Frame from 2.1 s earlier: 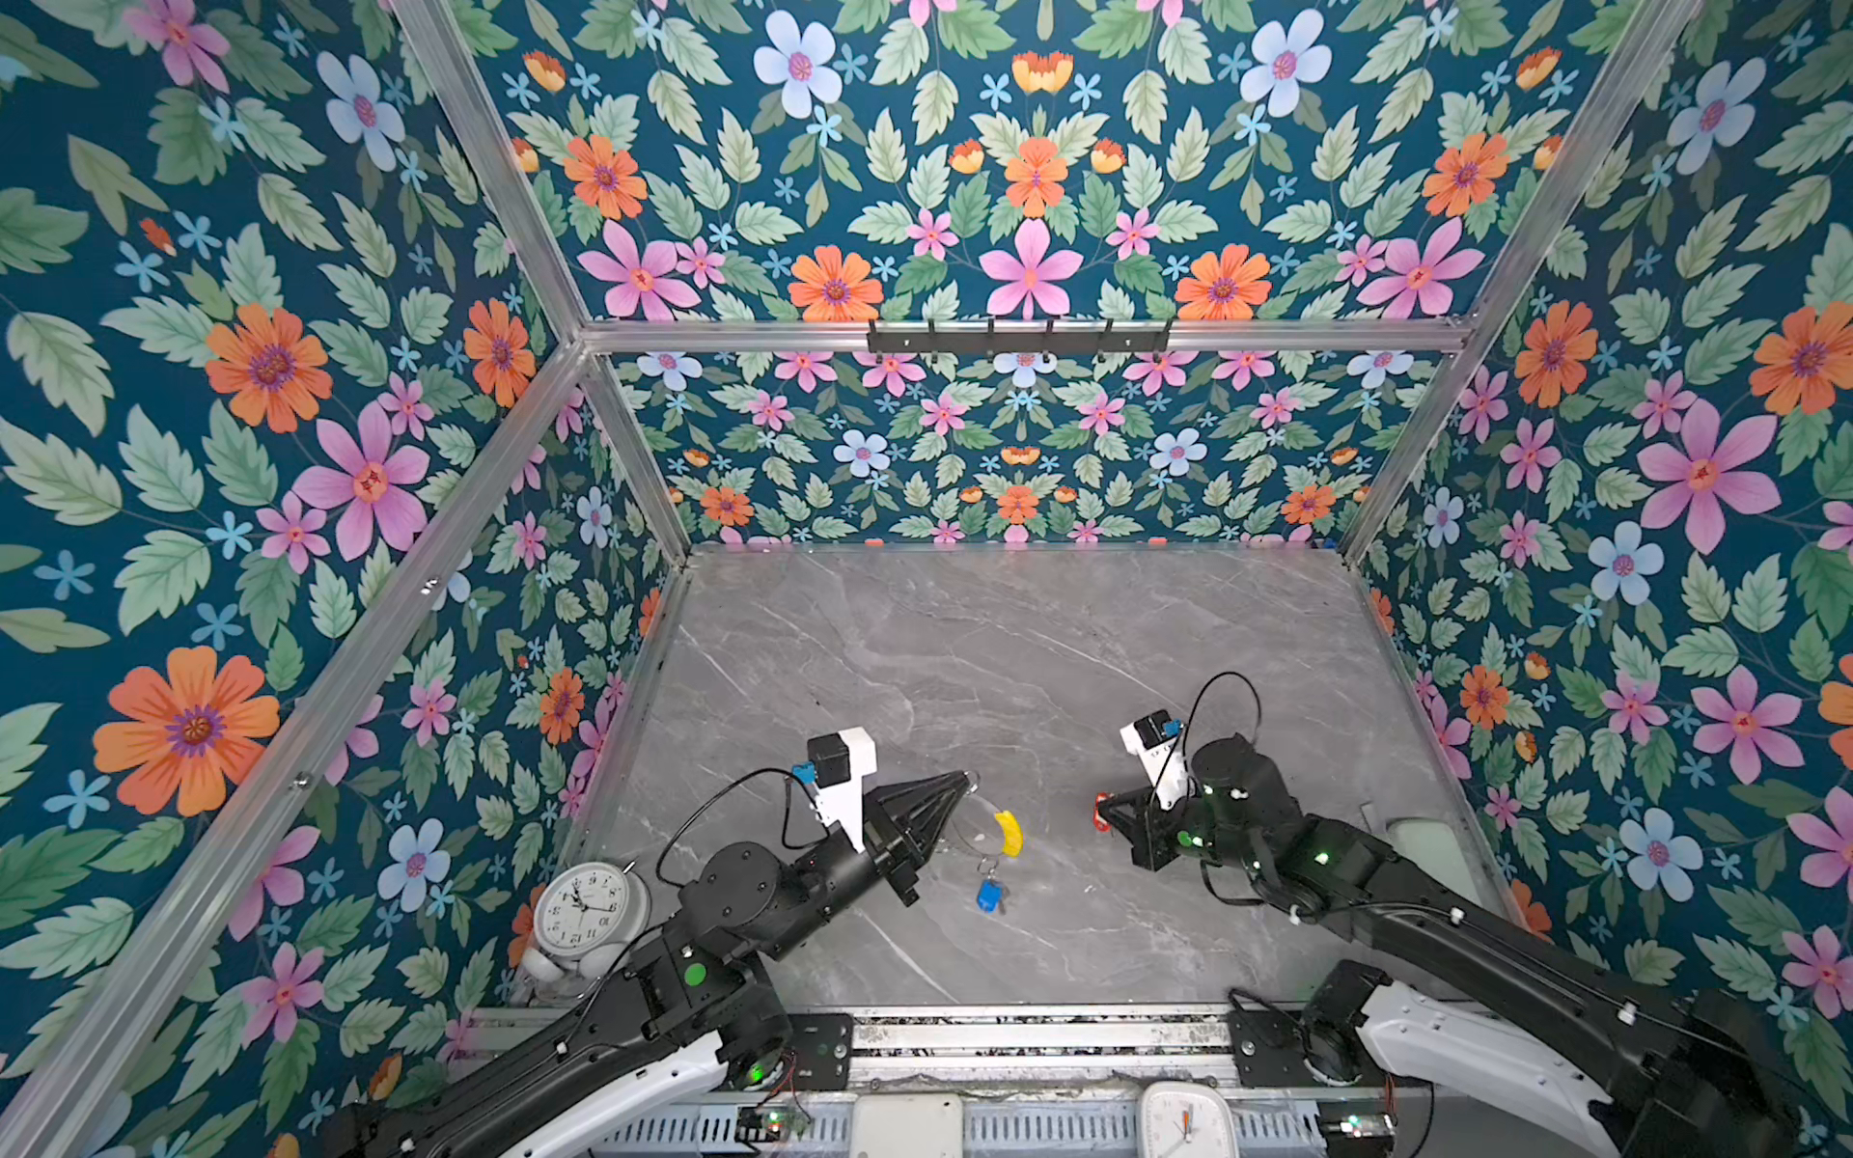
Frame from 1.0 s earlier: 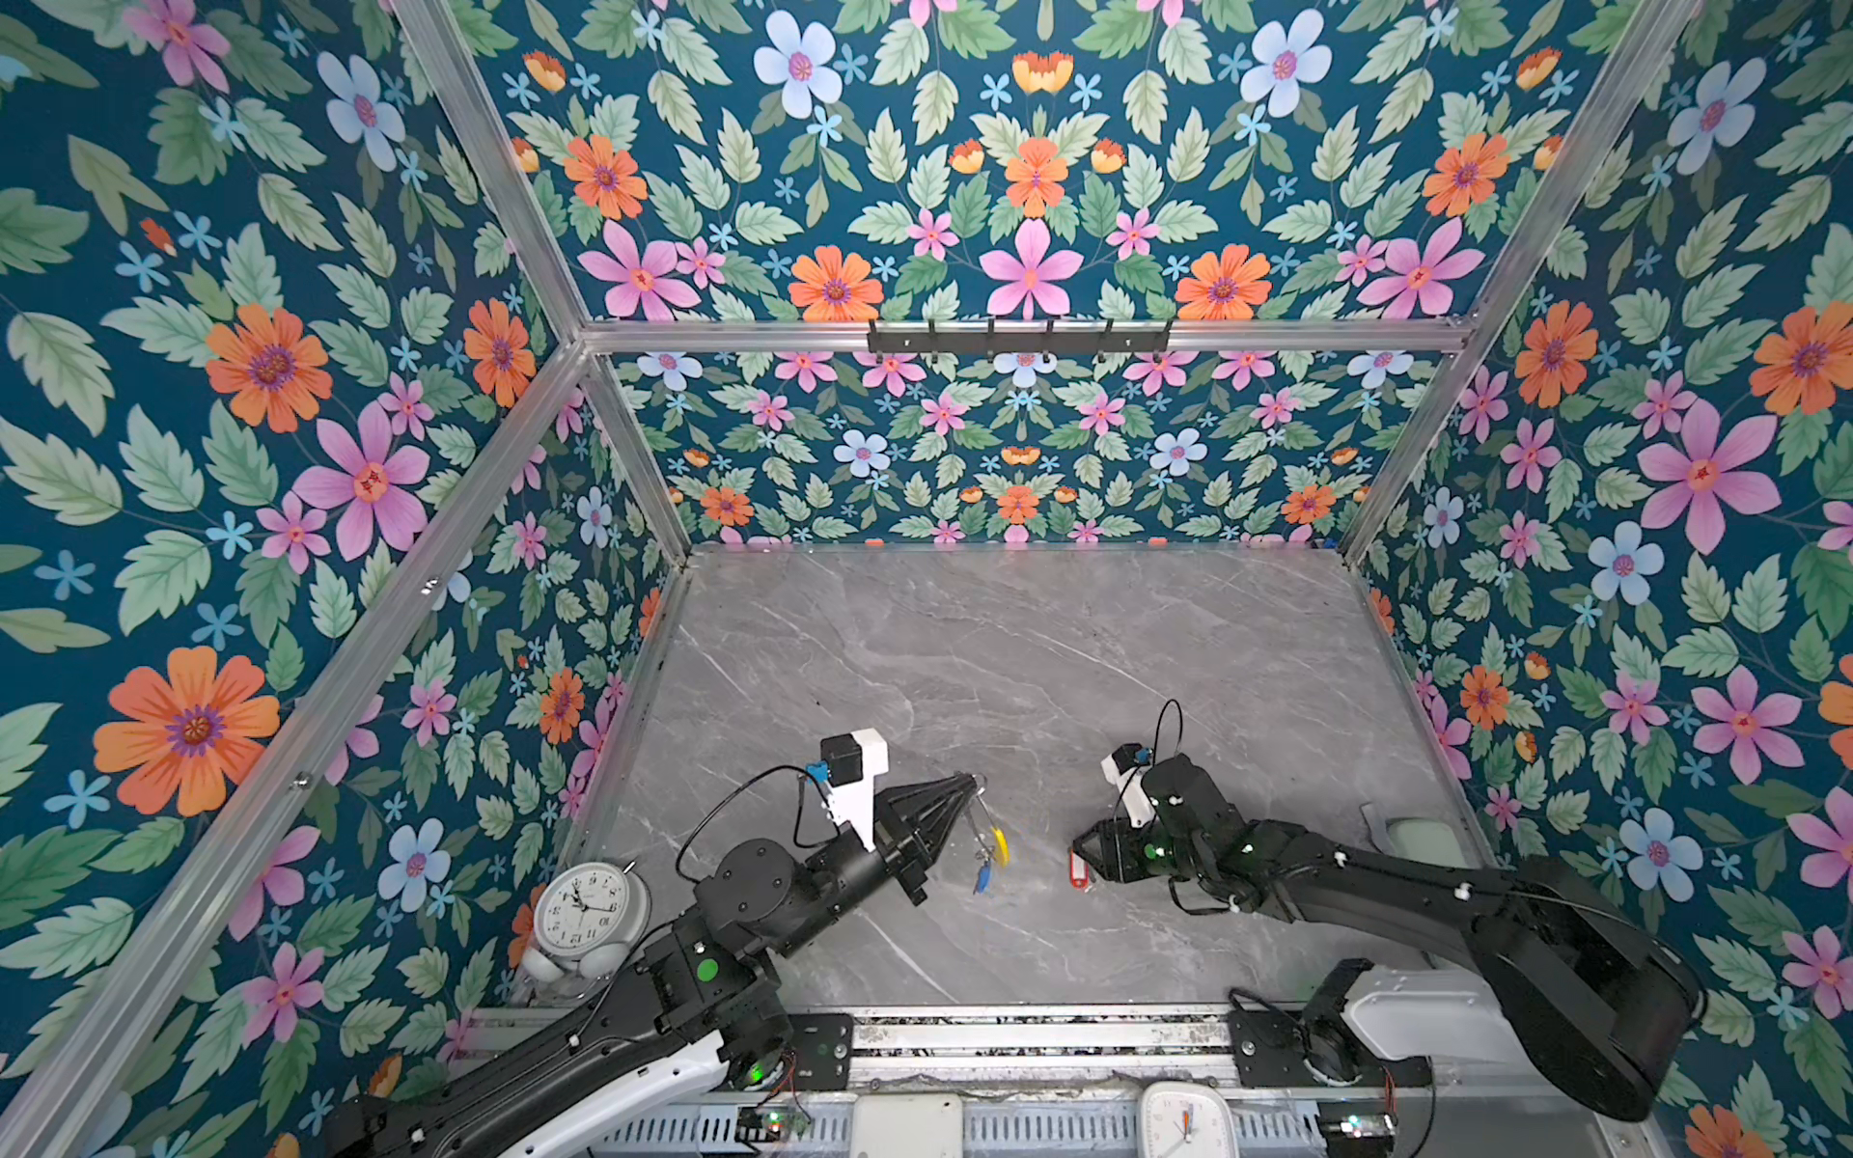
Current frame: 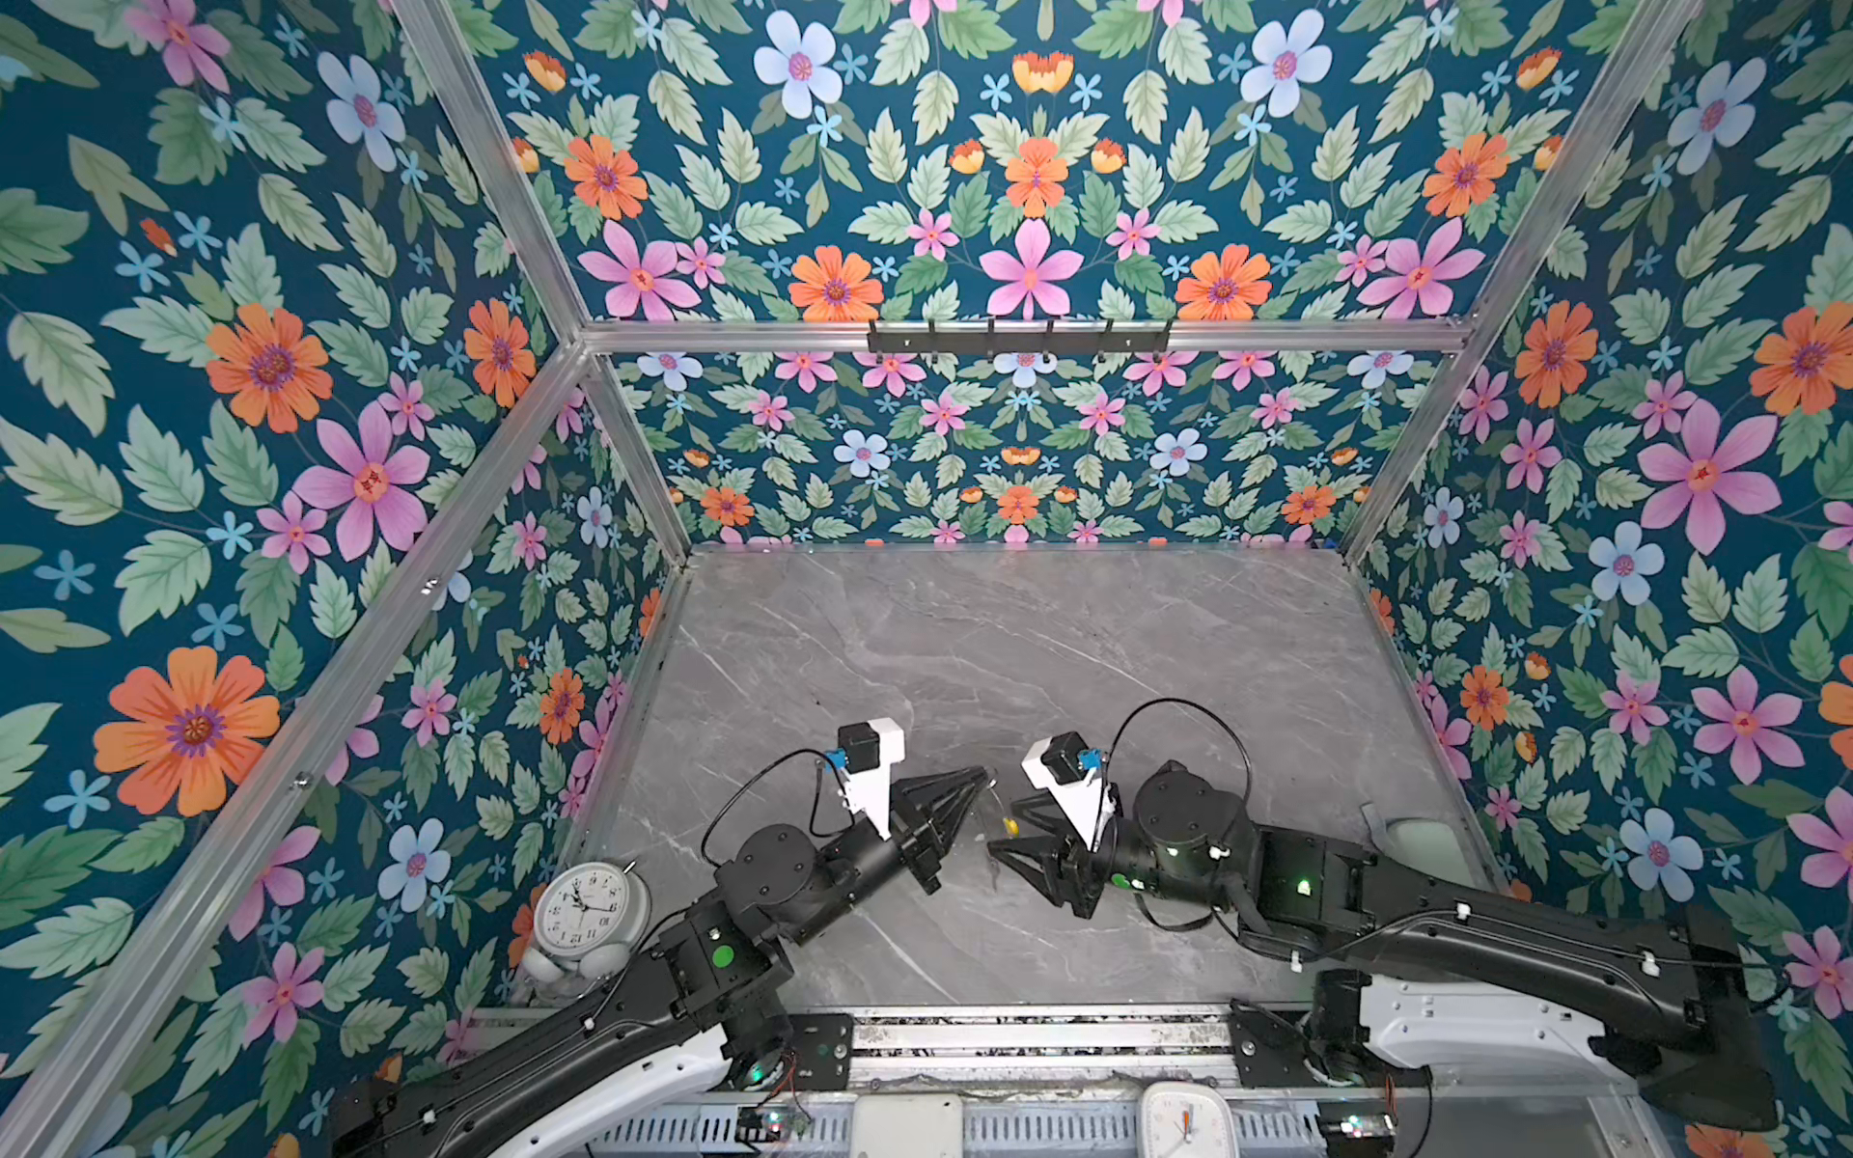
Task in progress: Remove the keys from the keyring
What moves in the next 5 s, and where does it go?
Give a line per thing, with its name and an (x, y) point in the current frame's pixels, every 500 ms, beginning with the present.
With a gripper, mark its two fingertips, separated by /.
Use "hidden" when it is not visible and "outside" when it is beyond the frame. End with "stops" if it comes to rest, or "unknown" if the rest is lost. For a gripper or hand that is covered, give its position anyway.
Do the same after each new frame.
large metal keyring with yellow sleeve: (990, 819) (1013, 813) (1055, 831) (1054, 850) (1039, 818) (1003, 741) (996, 730) (999, 732) (1001, 736) stops
key with blue head: (990, 868) (1002, 895) (1068, 899) (1052, 932) (1045, 909) (1030, 815) (1027, 805) (1037, 793) stops
robot's left gripper: (986, 774)/(986, 774) (977, 769)/(995, 787) (993, 795)/(1016, 828) (1030, 828)/(1033, 835) (1026, 801)/(1026, 801) (983, 721)/(983, 721) (977, 718)/(977, 718) (980, 722)/(980, 722) (981, 722)/(981, 722) (983, 727)/(983, 727) (978, 736)/(990, 736)
robot's right gripper: (991, 846)/(1012, 811) (1018, 810)/(1020, 807) (1071, 827)/(1071, 824) (1061, 846)/(1060, 843) (1064, 807)/(1073, 784) (1042, 811)/(1059, 791) (1036, 807)/(1052, 789) (1032, 797)/(1041, 787) (1039, 792)/(1040, 791) (1049, 797)/(1050, 796) (1058, 782)/(1059, 781)

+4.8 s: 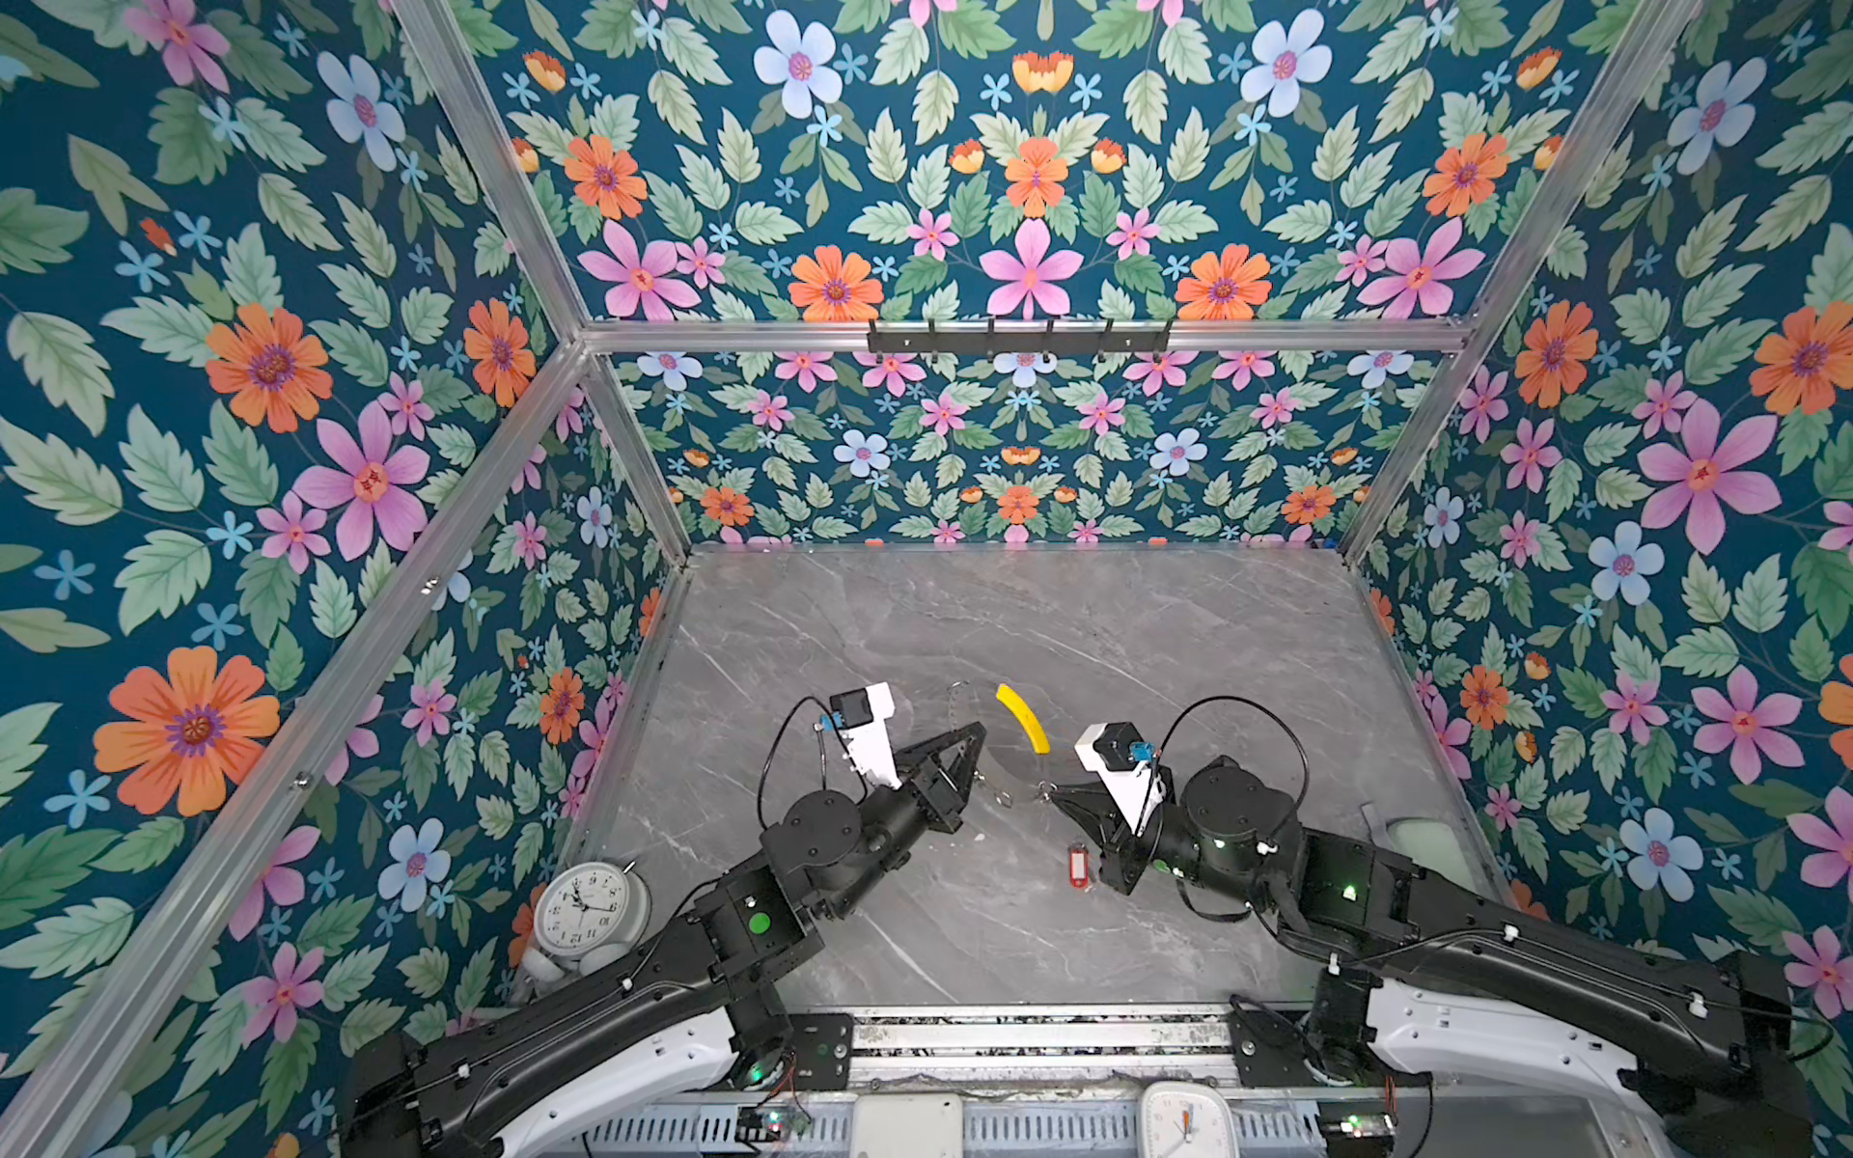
large metal keyring with yellow sleeve: (1005, 744) (1005, 753) (1013, 770) (1037, 799) (1097, 854) (1067, 850) (1054, 848) (1057, 844) (1047, 826) (1054, 797) (1051, 796)
key with blue head: (1048, 793) (1048, 787) (1060, 776) (1057, 796) (1083, 842) (1077, 846) (1072, 852) (1063, 853) (1062, 828) (1067, 799) (1067, 794)
robot's left gripper: (979, 730)/(985, 730) (975, 758)/(994, 758) (952, 798)/(980, 805) (955, 789)/(985, 809) (1048, 793)/(1058, 813) (1060, 806)/(1069, 829) (1065, 814)/(1070, 827) (1068, 818)/(1068, 818) (1056, 794)/(1057, 794) (1068, 766)/(1068, 767) (1056, 758)/(1056, 758)
robot's right gripper: (1053, 797)/(1054, 796) (1063, 767)/(1064, 766) (1070, 771)/(1070, 770) (1075, 781)/(1076, 780) (1071, 817)/(1071, 815) (1078, 824)/(1078, 822) (1075, 822)/(1075, 821) (1080, 824)/(1080, 813) (1101, 807)/(1105, 779) (1115, 794)/(1120, 767) (1119, 790)/(1125, 766)

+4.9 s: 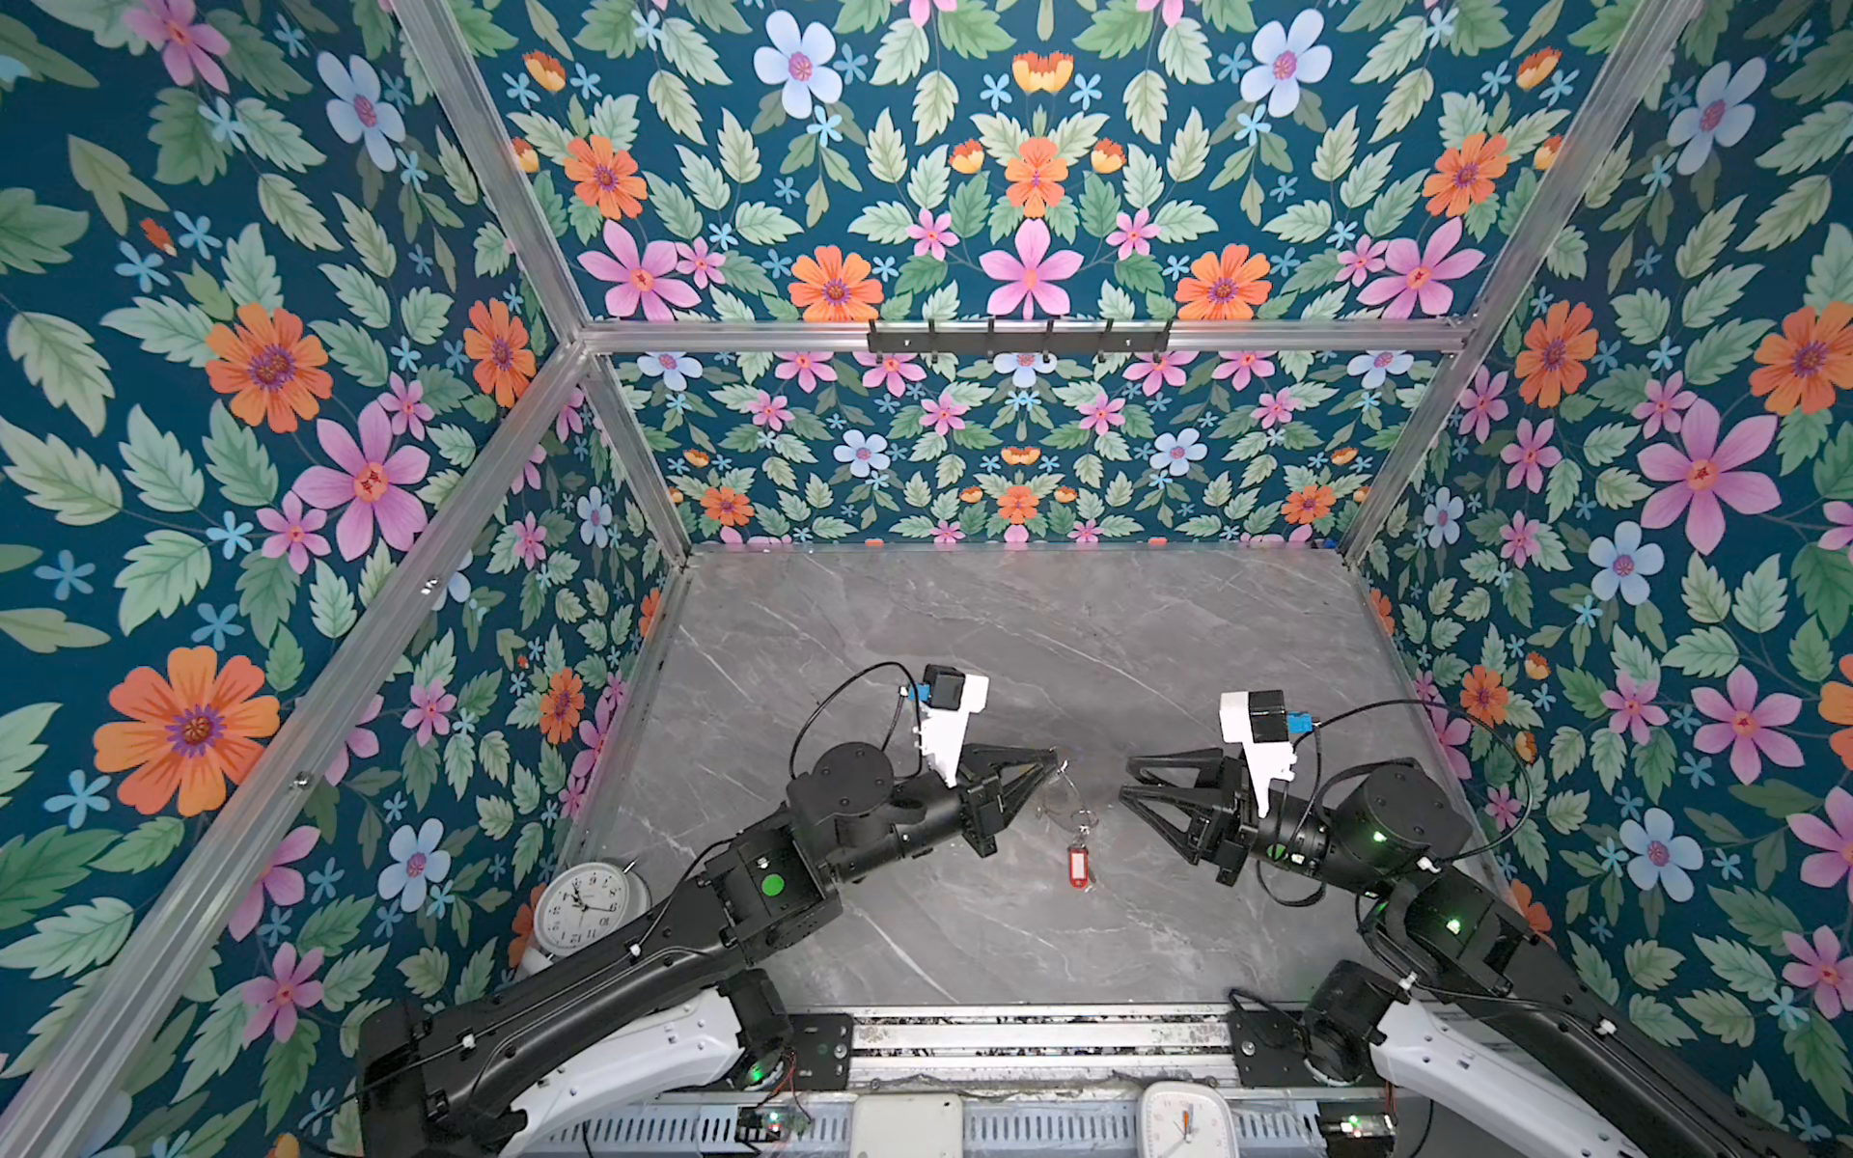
large metal keyring with yellow sleeve: (1051, 796) (1051, 796) (1053, 805) (1055, 814) (1060, 824) (1067, 839) (1072, 848) (1079, 854) (1071, 848) (1063, 835) (1057, 823)
key with blue head: (1068, 793) (1060, 796) (1062, 805) (1064, 814) (1065, 823) (1067, 836) (1071, 852) (1076, 867) (1070, 857) (1064, 843) (1059, 830)
robot's left gripper: (1056, 759)/(1056, 759) (1056, 761)/(1056, 761) (1053, 789)/(1053, 789) (1059, 791)/(1059, 791) (1059, 793)/(1059, 793) (1045, 787)/(1055, 810) (1065, 807)/(1073, 828) (1078, 825)/(1080, 832) (1071, 826)/(1071, 826) (1051, 802)/(1051, 802) (1046, 786)/(1046, 786)
robot's right gripper: (1120, 790)/(1126, 766) (1113, 791)/(1120, 768) (1096, 785)/(1100, 763) (1067, 802)/(1067, 785) (1066, 794)/(1066, 793) (1082, 809)/(1082, 807) (1087, 825)/(1087, 824) (1088, 829)/(1088, 828) (1088, 830)/(1091, 806) (1073, 802)/(1077, 781) (1063, 793)/(1064, 781)

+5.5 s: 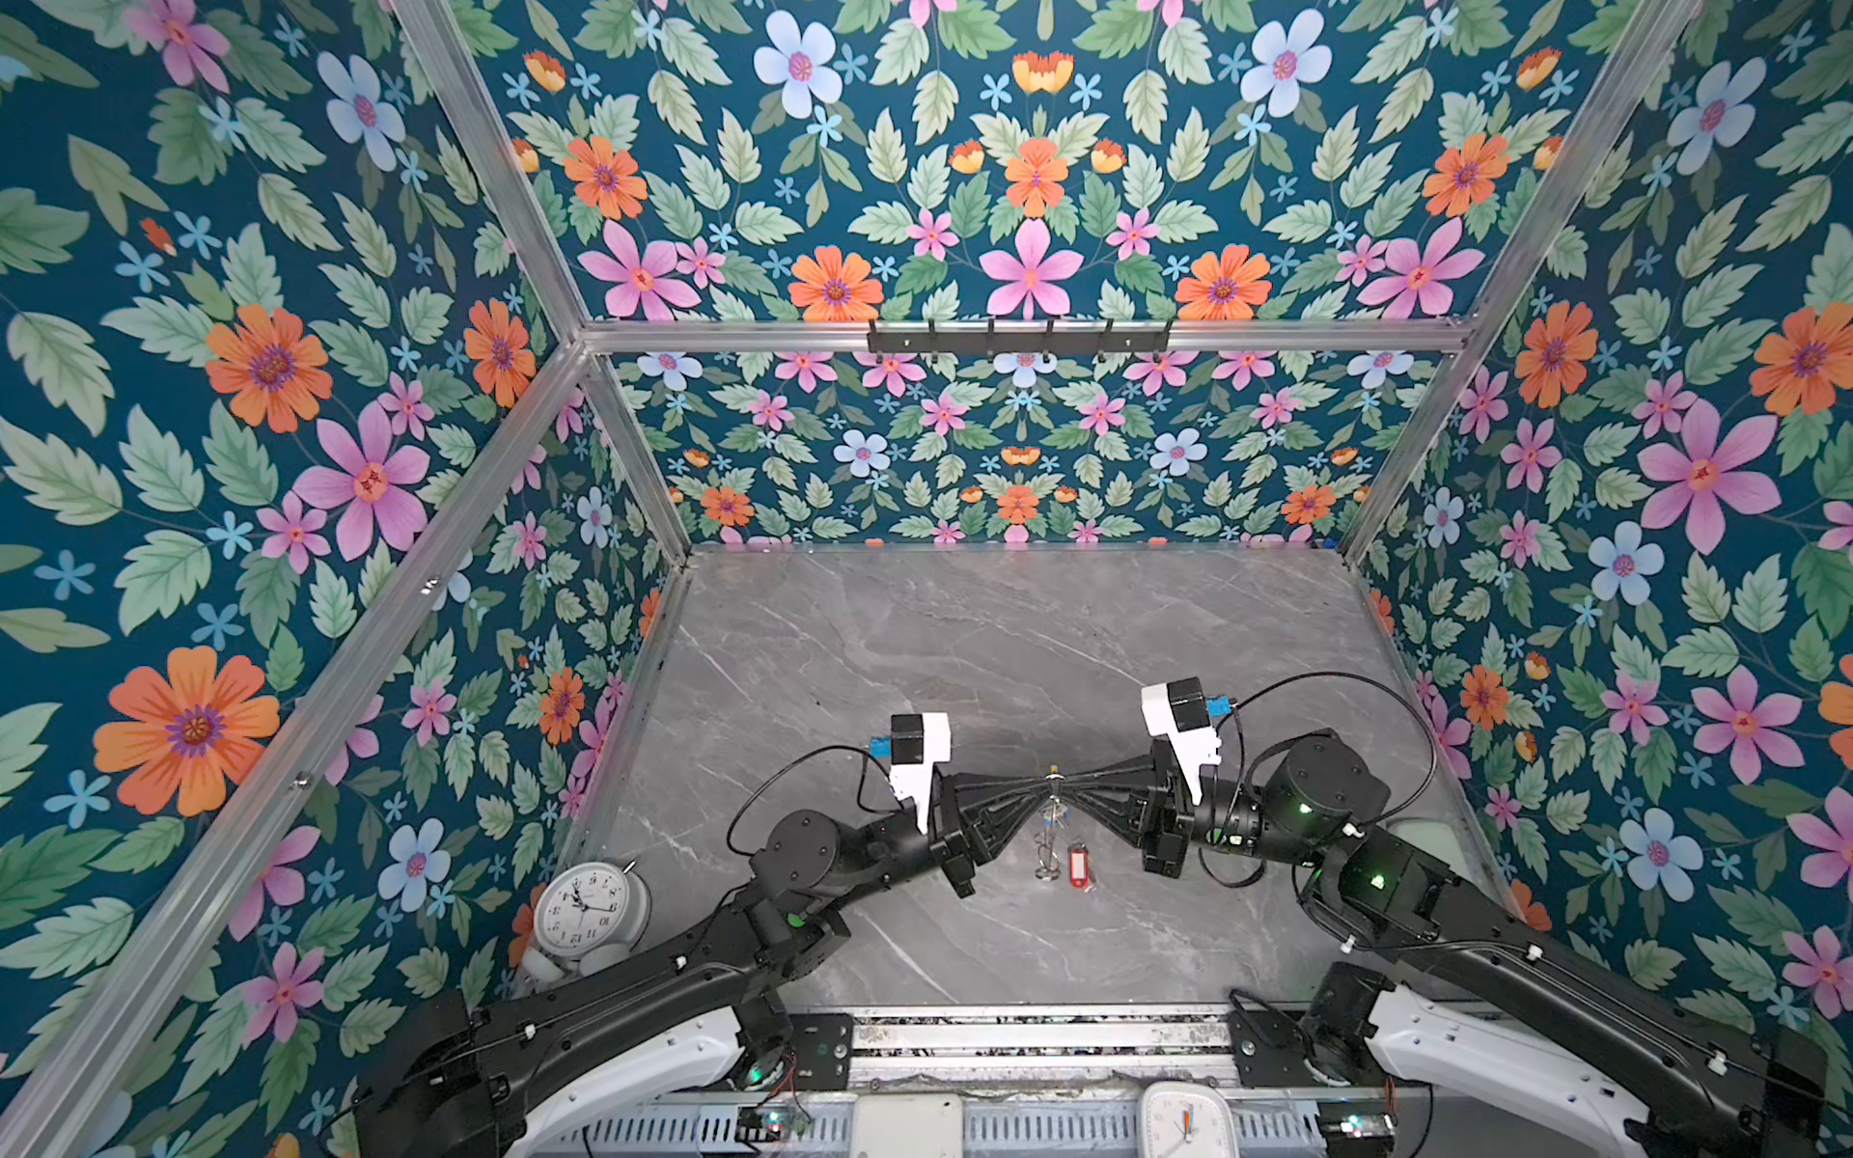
large metal keyring with yellow sleeve: (1051, 811) (1055, 813) (1062, 835) (1067, 858) (1071, 868) (1077, 877) (1063, 840) (1047, 810) (1054, 810) (1055, 814) (1059, 825)
key with blue head: (1054, 816) (1056, 821) (1061, 841) (1064, 865) (1067, 878) (1071, 889) (1065, 852) (1056, 818) (1057, 817) (1059, 823) (1060, 841)
robot's left gripper: (1049, 784)/(1049, 784) (1045, 777)/(1051, 794) (1045, 785)/(1052, 805) (1060, 812)/(1066, 829) (1070, 832)/(1072, 841) (1079, 842)/(1079, 843) (1061, 818)/(1061, 818) (1046, 781)/(1046, 782) (1052, 777)/(1052, 777) (1054, 793)/(1054, 793) (1053, 793)/(1053, 793)
robot's right gripper: (1059, 789)/(1059, 787) (1061, 794)/(1061, 793) (1074, 813)/(1074, 812) (1076, 831)/(1076, 830) (1081, 839)/(1081, 838) (1083, 844)/(1083, 843) (1079, 832)/(1083, 807) (1076, 804)/(1080, 781) (1063, 809)/(1066, 792) stops

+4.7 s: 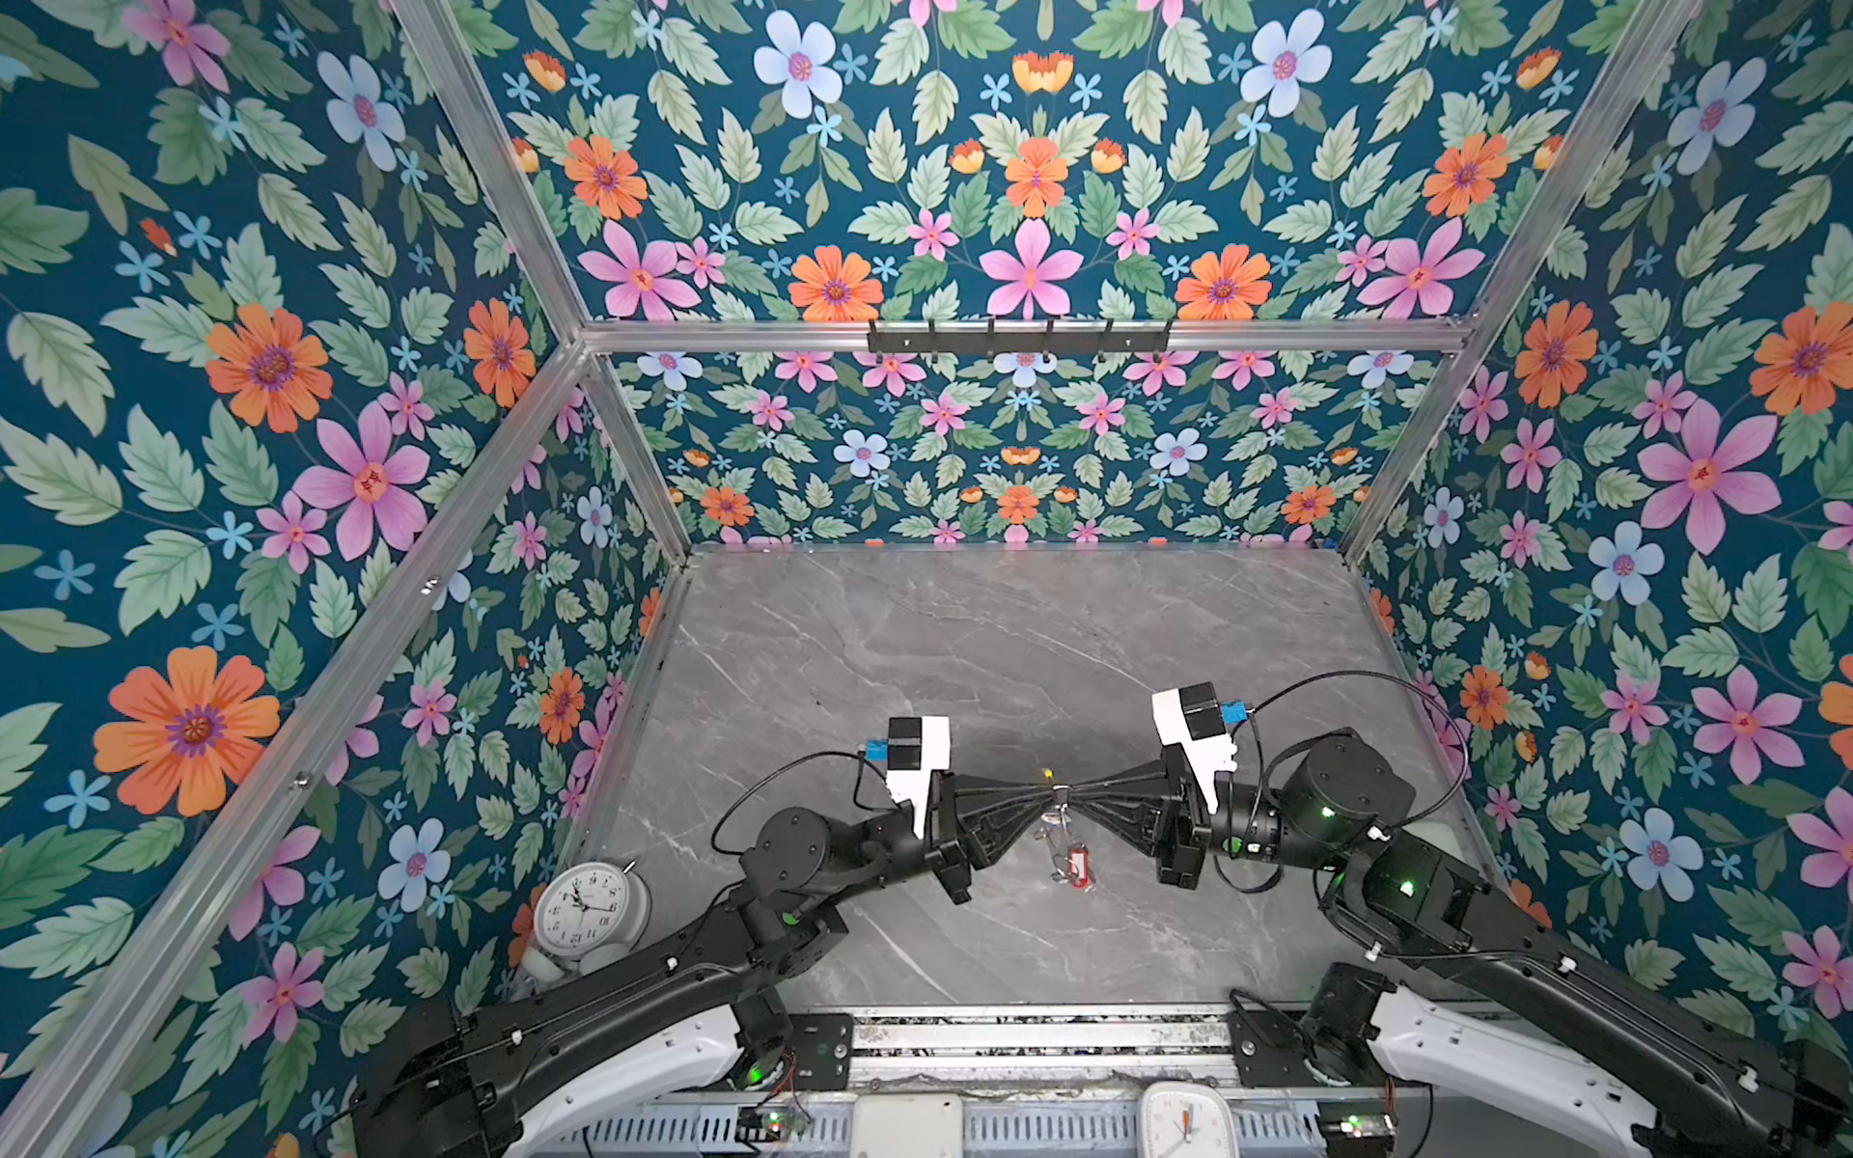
large metal keyring with yellow sleeve: (1054, 816) (1063, 831) (1068, 850) (1071, 863) (1073, 868) (1071, 861) (1069, 854) (1049, 823) (1042, 807) (1043, 809) (1052, 841)
key with blue head: (1060, 825) (1060, 851) (1068, 858) (1070, 866) (1070, 873) (1068, 868) (1066, 864) (1048, 841) (1045, 828) (1043, 829) (1047, 857)
robot's left gripper: (1053, 792)/(1053, 792) (1048, 787)/(1052, 809) (1053, 795)/(1060, 818) (1068, 813)/(1075, 835) (1079, 827)/(1081, 835) (1081, 828)/(1084, 839) (1077, 836)/(1077, 836) (1041, 797)/(1041, 797) (1034, 777)/(1034, 777) (1031, 777)/(1032, 780) (1039, 784)/(1047, 805)
robot's right gripper: (1069, 795)/(1069, 794) (1076, 804)/(1076, 803) (1084, 828)/(1084, 826) (1084, 833)/(1084, 831) (1090, 840)/(1090, 838) (1089, 837)/(1089, 835) (1082, 834)/(1083, 832) (1064, 806)/(1068, 786) (1052, 781)/(1053, 777) (1050, 784)/(1050, 782) (1062, 816)/(1062, 814)

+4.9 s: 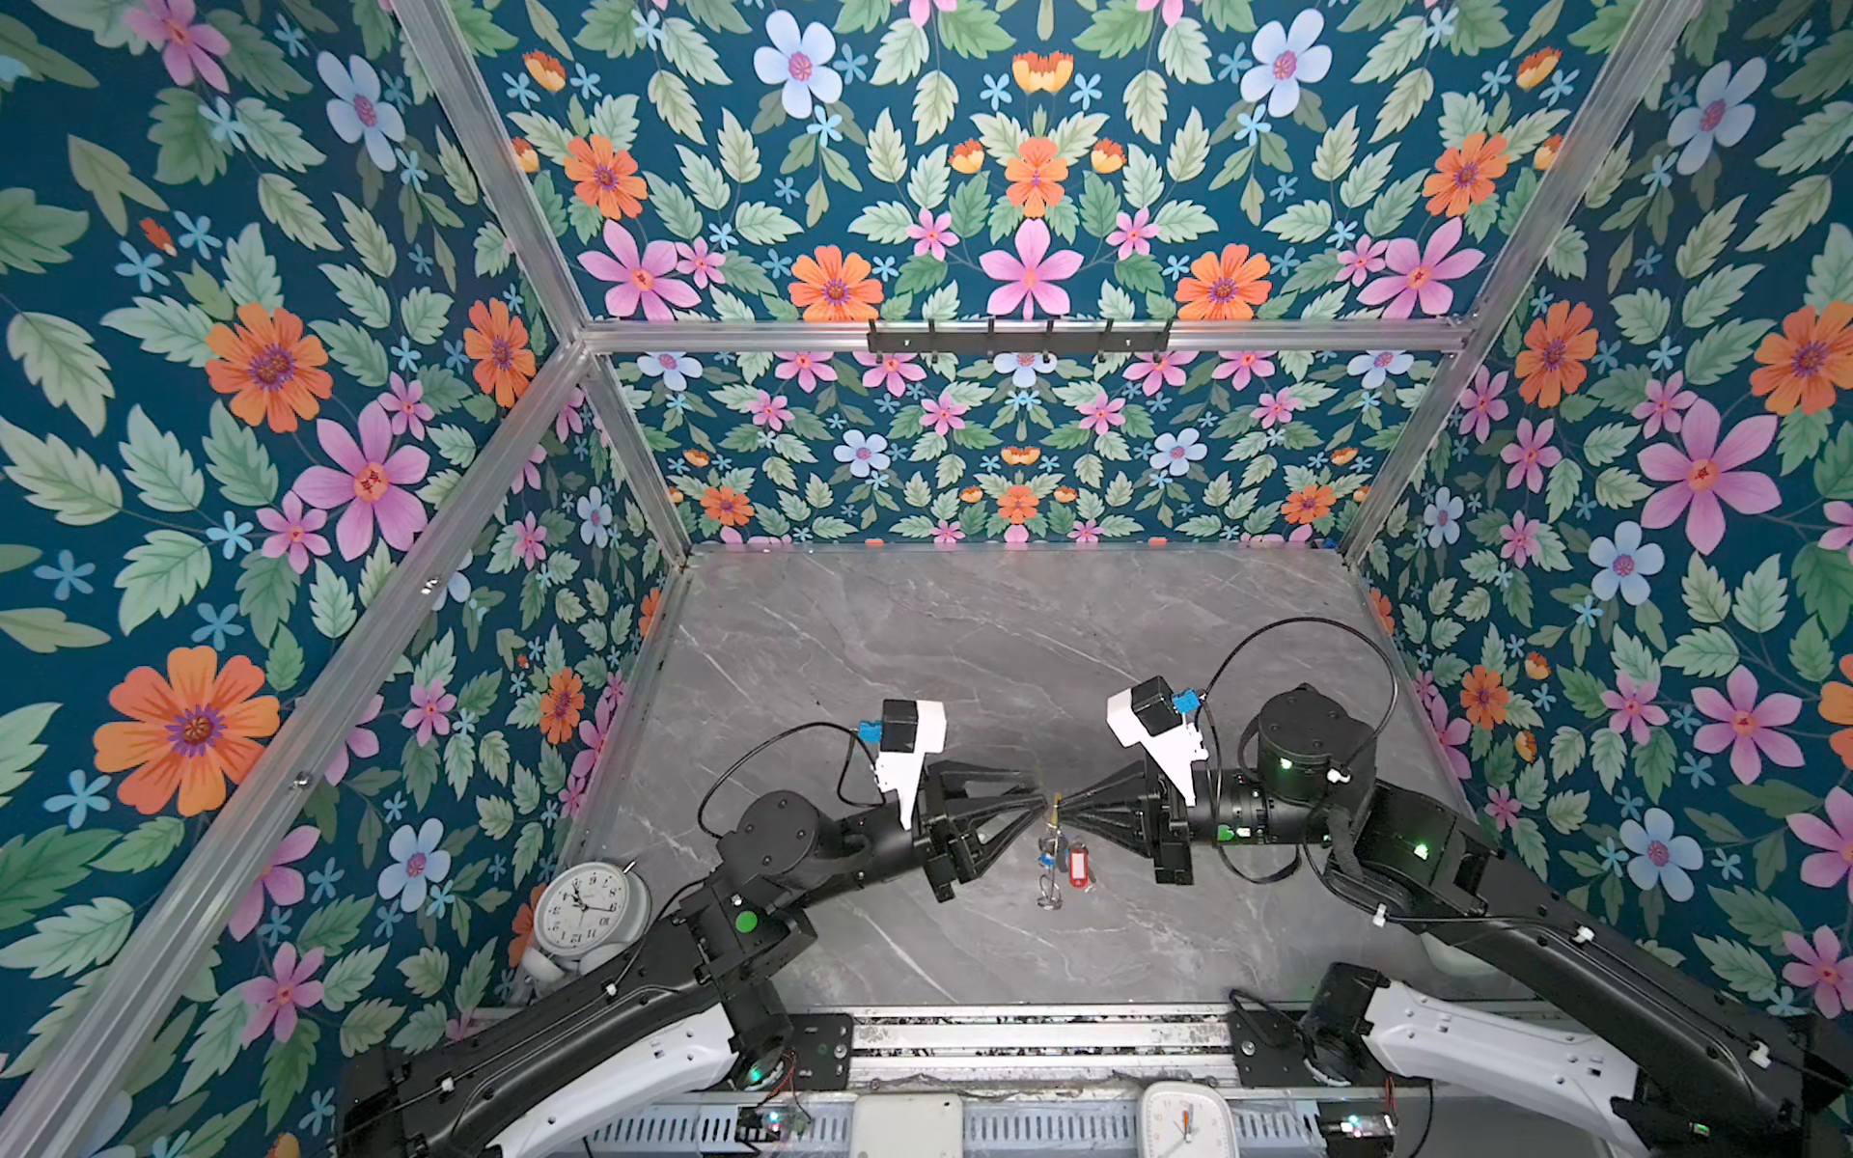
large metal keyring with yellow sleeve: (1051, 837) (1059, 872) (1068, 872) (1055, 842) (1024, 799) (1014, 793) (1013, 793) (1010, 793) (1010, 792) (1007, 815) (1002, 805)
key with blue head: (1045, 854) (1059, 878) (1065, 877) (1055, 842) (1035, 804) (1023, 802) (1027, 794) (1027, 790) (1022, 789) (1017, 814) (1022, 822)
robot's left gripper: (1038, 779)/(1045, 801) (1056, 817)/(1064, 837) (1064, 837)/(1065, 839) (1052, 810)/(1053, 811) (1026, 766)/(1027, 766) (1026, 765)/(1027, 766) (1024, 762)/(1024, 762) (1022, 759)/(1022, 759) (1022, 756)/(1022, 756) (1016, 780)/(1016, 780) (1017, 796)/(1017, 796)
robot's right gripper: (1059, 812)/(1059, 810) (1068, 835)/(1068, 834) (1067, 838)/(1067, 835) (1070, 836)/(1075, 801) (1038, 849)/(1053, 813) (1030, 806)/(1040, 790) (1031, 792)/(1033, 790) (1030, 793)/(1032, 791) (1022, 796)/(1023, 793) (1005, 839)/(1015, 814) (1070, 851)/(1073, 837)

